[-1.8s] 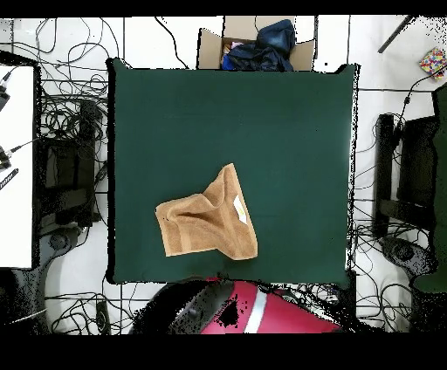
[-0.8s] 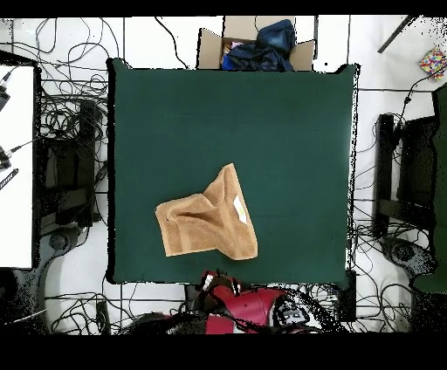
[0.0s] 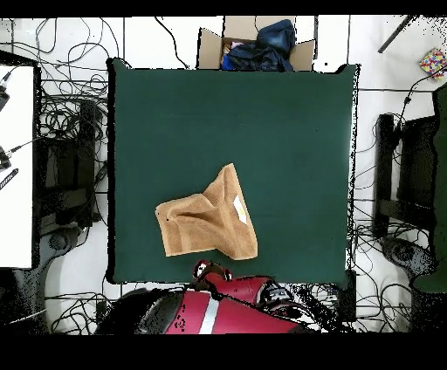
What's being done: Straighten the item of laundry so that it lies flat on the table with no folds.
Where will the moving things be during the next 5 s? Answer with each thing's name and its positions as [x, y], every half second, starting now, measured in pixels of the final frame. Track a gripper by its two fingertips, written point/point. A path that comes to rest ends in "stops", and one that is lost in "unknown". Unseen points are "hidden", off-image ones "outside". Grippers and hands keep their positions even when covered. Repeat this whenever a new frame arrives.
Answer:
gripper: [214, 263]/[214, 263] [214, 248]/[214, 248] [211, 239]/[211, 239] [211, 238]/[211, 238] [220, 242]/[220, 242] [226, 253]/[226, 253] [220, 249]/[220, 249] [220, 249]/[220, 249] [226, 244]/[226, 244] [230, 240]/[230, 240] [230, 237]/[230, 237]

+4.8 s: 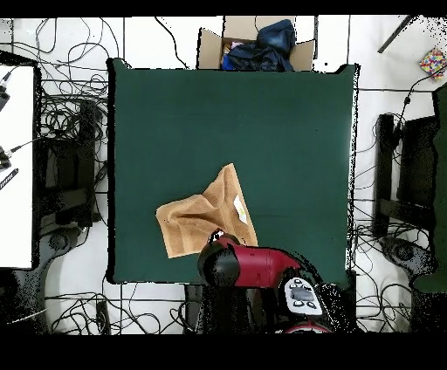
gripper: [230, 238]/[230, 238] [231, 233]/[231, 233] [230, 231]/[230, 231] [229, 233]/[229, 233] [224, 231]/[224, 231] stops

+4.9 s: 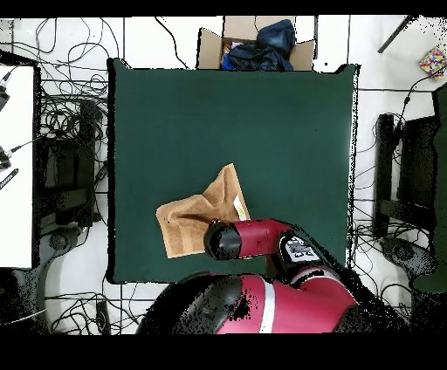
tan towel: [211, 219] [211, 219] [214, 219] [224, 213] [240, 203] [250, 197] stops
gripper: [225, 231]/[225, 231] [226, 230]/[226, 230] [232, 227]/[232, 227] [249, 212]/[249, 212] [267, 194]/[267, 194] [284, 178]/[284, 178] [294, 170]/[294, 170] [299, 163]/[299, 163] [291, 164]/[291, 164] [264, 179]/[264, 179] [256, 189]/[256, 189]

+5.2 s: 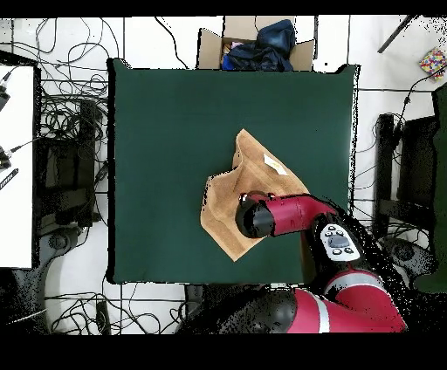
tan towel: [250, 197] [251, 198] [251, 198] [251, 198] [251, 198] [251, 197] [254, 191] [260, 178] [268, 167] stops
gripper: [257, 197]/[257, 197] [257, 197]/[257, 197] [257, 197]/[257, 197] [258, 197]/[258, 197] [258, 196]/[258, 196] [258, 195]/[258, 195] [262, 187]/[262, 187] [272, 173]/[272, 173] [282, 158]/[282, 158] [291, 144]/[291, 144] [297, 137]/[297, 137]

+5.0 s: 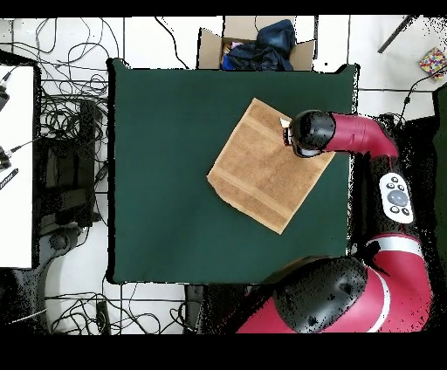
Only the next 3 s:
gripper: [296, 138]/[296, 138] [297, 138]/[297, 138] [288, 154]/[288, 154] [271, 164]/[271, 164] [260, 177]/[260, 177] [253, 192]/[253, 192] [237, 207]/[237, 207]

